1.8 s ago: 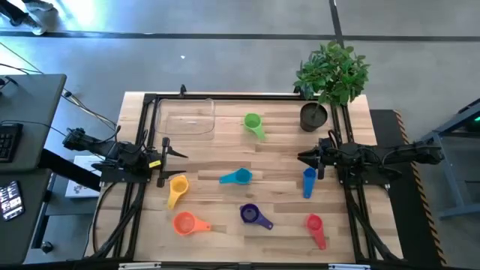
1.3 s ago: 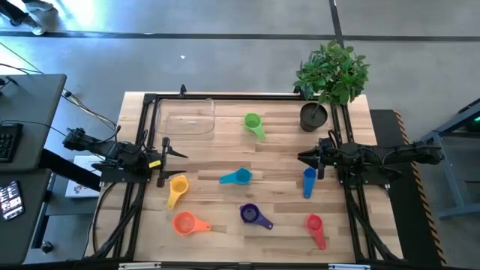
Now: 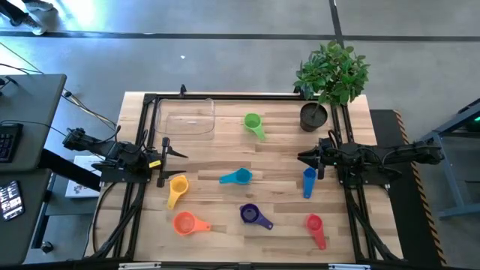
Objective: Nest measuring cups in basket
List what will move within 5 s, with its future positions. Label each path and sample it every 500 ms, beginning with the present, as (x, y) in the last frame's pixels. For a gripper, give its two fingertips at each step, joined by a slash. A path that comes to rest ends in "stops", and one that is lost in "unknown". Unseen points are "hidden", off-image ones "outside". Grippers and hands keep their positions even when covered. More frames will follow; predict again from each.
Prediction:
robot's right gripper: (297, 158)/(297, 155) (297, 158)/(297, 155) (297, 158)/(297, 155) (297, 158)/(297, 155) (297, 152)/(298, 150) (305, 138)/(304, 137) (318, 129)/(316, 126) (293, 133)/(292, 131) (266, 151)/(267, 148) (252, 161)/(254, 158) (249, 158)/(251, 154)

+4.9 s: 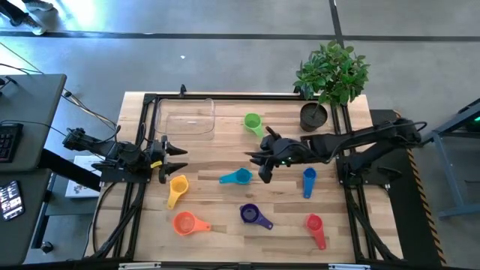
robot's left gripper: (187, 153)/(187, 164) (187, 153)/(187, 164) (187, 152)/(187, 163) (187, 151)/(188, 161) (187, 151)/(188, 161) (187, 151)/(188, 161) (187, 151)/(188, 161) (187, 152)/(188, 161) (187, 153)/(187, 162) (187, 154)/(187, 161) (185, 167)/(182, 172)
robot's right gripper: (250, 160)/(251, 156) (247, 144)/(249, 140) (248, 131)/(250, 126) (248, 125)/(250, 120) (247, 131)/(249, 126) (249, 130)/(251, 126) (250, 130)/(250, 129) (247, 133)/(247, 133) (242, 126)/(242, 126) (244, 120)/(244, 120) (243, 122)/(243, 122)

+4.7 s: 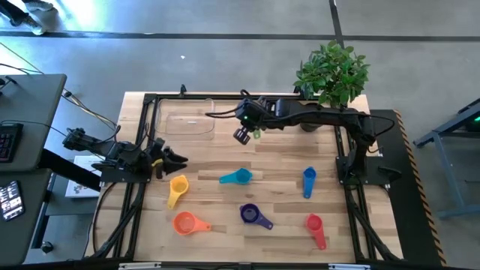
orange measuring cup: (190, 224) (190, 224) (190, 224) (190, 224) (190, 224) (190, 224) (191, 224) (192, 224) (200, 214) (208, 204) (211, 201)
robot's left gripper: (188, 162)/(186, 167) (184, 169)/(182, 175) (180, 189)/(177, 198) (176, 205)/(174, 216) (179, 206)/(180, 218) (183, 208)/(183, 219) (183, 209)/(184, 216) (186, 214)/(186, 214) (194, 204)/(194, 205) (206, 192)/(206, 192) (205, 192)/(205, 192)

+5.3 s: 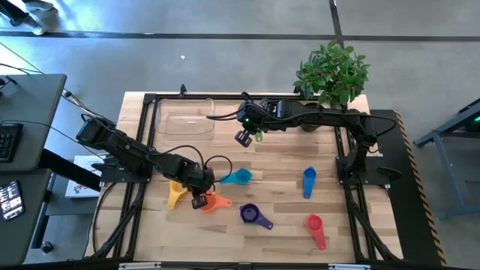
green measuring cup: (253, 125) (253, 125) (252, 127) (245, 139) (235, 153) (218, 155) (207, 160) (202, 174) (207, 184) (208, 194) (208, 198)
robot's left gripper: (205, 192)/(205, 192) (204, 193)/(204, 195) (203, 194)/(204, 198) (203, 191)/(204, 195) (197, 186)/(198, 189) (189, 171)/(189, 174) (178, 161)/(176, 164) (174, 149)/(173, 151) (175, 138)/(174, 141) stops
robot's right gripper: (244, 124)/(244, 124) (244, 124)/(244, 123) (244, 125)/(244, 125) (241, 139)/(241, 139) (230, 159)/(230, 159) (211, 162)/(211, 161) (202, 164)/(202, 164) (199, 187)/(199, 186) (205, 196)/(205, 195) (207, 205)/(207, 205) (209, 209)/(209, 209)

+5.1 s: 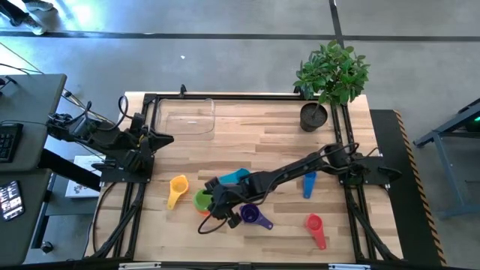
robot's left gripper: (174, 138)/(175, 140) (174, 138)/(175, 140) (174, 138)/(175, 140) (174, 138)/(175, 140) (174, 142)/(175, 144) (174, 151)/(173, 154) stops
robot's right gripper: (209, 209)/(209, 209) (212, 211)/(212, 211) (212, 210)/(212, 210) (213, 212)/(211, 209) (215, 203)/(214, 200) (225, 198)/(227, 195) (241, 200)/(243, 197) (258, 205)/(260, 202) (256, 206)/(257, 202) stops

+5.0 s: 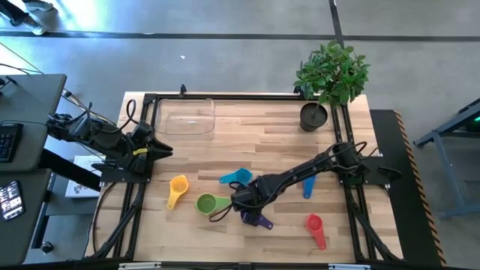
purple measuring cup: (254, 215) (253, 213) (243, 205) (223, 187) (210, 177) (210, 187) (211, 199) stops
robot's left gripper: (173, 150)/(173, 154) (174, 150)/(173, 154) (174, 150)/(173, 154) (173, 150)/(173, 153) (174, 145)/(174, 146) (174, 141)/(174, 142) stops
robot's right gripper: (252, 206)/(253, 203) (252, 204)/(252, 203) (242, 198)/(242, 198) (220, 173)/(220, 173) (205, 164)/(205, 164) (206, 181)/(206, 181) (206, 189)/(206, 189) (207, 192)/(207, 192) stops

